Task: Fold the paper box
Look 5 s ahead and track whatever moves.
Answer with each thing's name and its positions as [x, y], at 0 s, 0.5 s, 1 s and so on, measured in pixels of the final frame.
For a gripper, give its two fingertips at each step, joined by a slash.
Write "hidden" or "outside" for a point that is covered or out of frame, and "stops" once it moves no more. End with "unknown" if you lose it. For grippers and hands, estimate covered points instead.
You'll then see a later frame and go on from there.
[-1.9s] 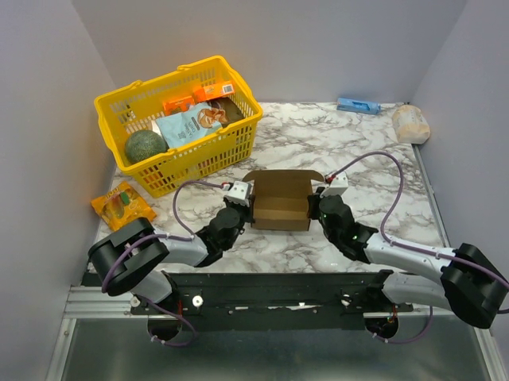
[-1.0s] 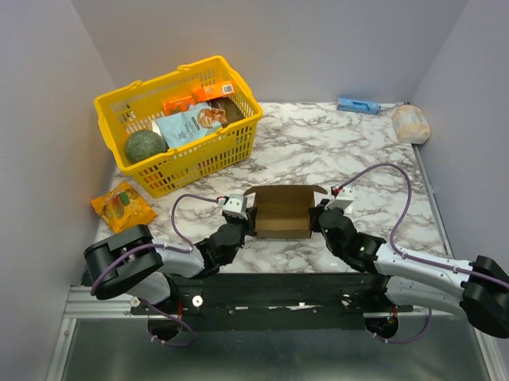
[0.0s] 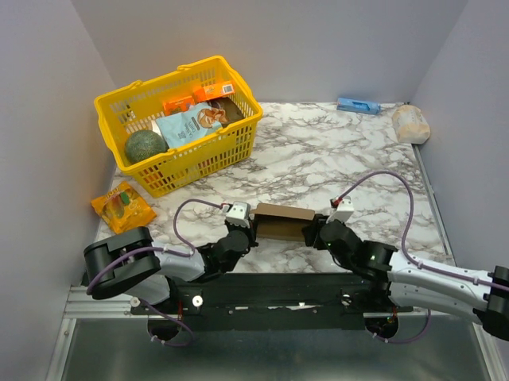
robot's left gripper: [257, 221]/[257, 221] [254, 220]/[254, 220] [257, 220]/[257, 220] [253, 221]/[257, 222] [243, 226]/[262, 234] [241, 231]/[259, 243] [238, 204]/[257, 209] [253, 217]/[268, 221] [255, 218]/[268, 222] [246, 217]/[263, 221] [250, 220]/[260, 222]
robot's right gripper: [303, 228]/[317, 228] [304, 240]/[315, 233] [304, 216]/[315, 210] [284, 215]/[296, 213] [288, 218]/[300, 218] [287, 222]/[300, 222] [287, 224]/[300, 224] [288, 224]/[301, 224] [288, 225]/[302, 225] [293, 225]/[316, 224] [301, 236]/[320, 238]

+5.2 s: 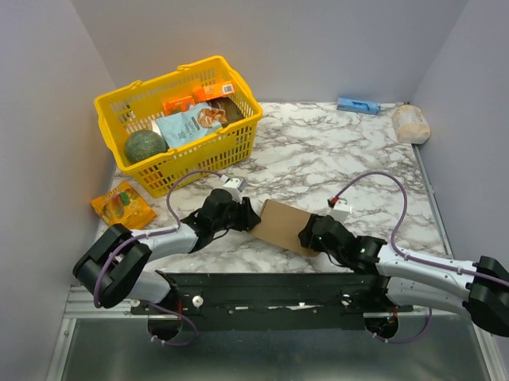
brown cardboard box: [286, 228] [288, 227] [289, 226] [290, 223] [292, 223] [290, 223] [285, 228] [282, 237] [276, 246] stops
robot's left gripper: [253, 217]/[260, 219] [243, 212]/[262, 217] [225, 200]/[246, 203] [219, 194]/[239, 196] [219, 195]/[239, 196] [218, 195]/[238, 196] [215, 191]/[235, 193] [217, 188]/[236, 200] [233, 200]/[244, 219] [250, 216]/[256, 235] [256, 226]/[257, 246]
robot's right gripper: [300, 234]/[315, 236] [297, 230]/[320, 226] [279, 246]/[299, 226] [274, 247]/[291, 226] [270, 246]/[282, 228] [281, 235]/[283, 232] [277, 235]/[277, 235] [277, 227]/[277, 227] [277, 234]/[277, 234] stops

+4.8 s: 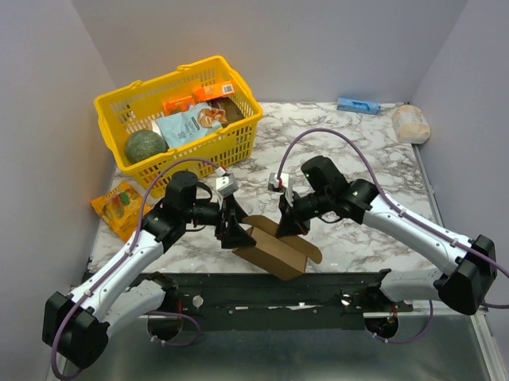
brown cardboard box: [275, 248] [276, 250] [275, 251] [272, 248] [270, 244] [272, 239] [283, 226] [289, 219] stops
robot's left gripper: [253, 222]/[257, 241] [257, 231]/[258, 251] [259, 238]/[259, 253] [257, 236]/[259, 249] [255, 233]/[258, 246] [249, 221]/[258, 242] [231, 201]/[248, 220] [233, 196]/[250, 214] [233, 196]/[251, 214] [243, 180]/[260, 195] [245, 185]/[260, 199]
robot's right gripper: [276, 234]/[276, 234] [277, 235]/[277, 235] [277, 235]/[277, 235] [277, 244]/[275, 231] [274, 250]/[275, 233] [272, 246]/[274, 233] [279, 234]/[284, 221] [283, 225]/[290, 212] [280, 223]/[293, 202] [300, 216]/[319, 204] [313, 223]/[328, 216]

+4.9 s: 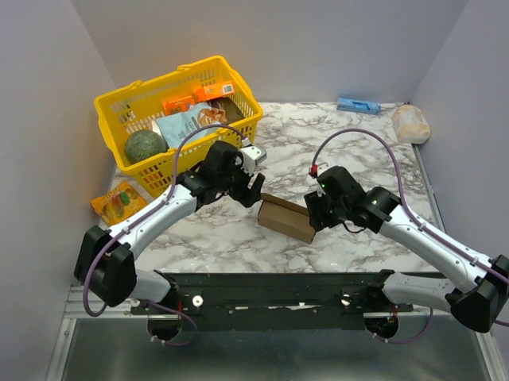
brown cardboard box: [289, 218] [289, 218] [290, 219] [291, 216] [291, 211] [289, 211] [282, 211] [279, 210] [279, 210] [278, 205] [275, 200]
robot's left gripper: [245, 184]/[260, 197] [249, 189]/[261, 200] [256, 194]/[260, 199] [260, 198]/[261, 200] [261, 200]/[261, 200] [255, 206]/[255, 206] [247, 205]/[247, 205] [245, 204]/[245, 204] [245, 203]/[245, 203] [244, 200]/[244, 200] [244, 191]/[244, 191]
robot's right gripper: [311, 223]/[327, 216] [316, 224]/[329, 219] [320, 225]/[327, 222] [322, 226]/[326, 225] [325, 215]/[342, 209] [316, 189]/[333, 181] [309, 190]/[321, 180] [310, 195]/[321, 186] [312, 196]/[316, 192] [309, 194]/[309, 194] [306, 197]/[306, 197]

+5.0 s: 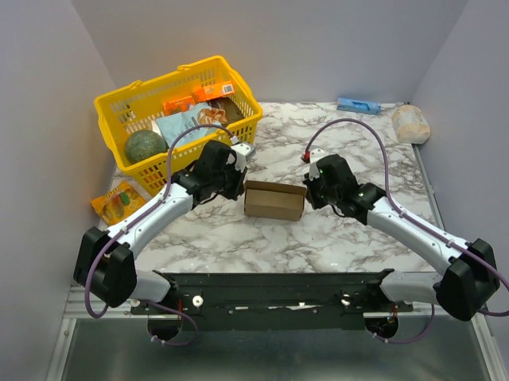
robot's left gripper: [244, 191]/[244, 191] [248, 190]/[248, 190] [250, 189]/[250, 189] [251, 189]/[251, 189] [252, 189]/[252, 189] [250, 189]/[250, 189] [250, 189]/[250, 189] [252, 190]/[252, 190] stops

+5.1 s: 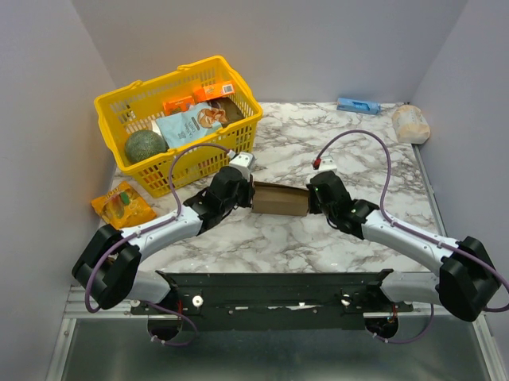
robot's left gripper: [254, 192]/[254, 192] [255, 194]/[255, 194] [253, 196]/[253, 196] [253, 196]/[253, 196] [254, 196]/[254, 196] [254, 196]/[254, 196] [246, 197]/[256, 201] [241, 197]/[260, 205] [242, 183]/[257, 184] [252, 185]/[262, 185] [257, 191]/[260, 191]
robot's right gripper: [309, 199]/[309, 199] [309, 199]/[309, 199] [307, 200]/[311, 199] [299, 196]/[322, 194] [303, 188]/[325, 191] [302, 195]/[316, 198] [304, 195]/[314, 198] stops

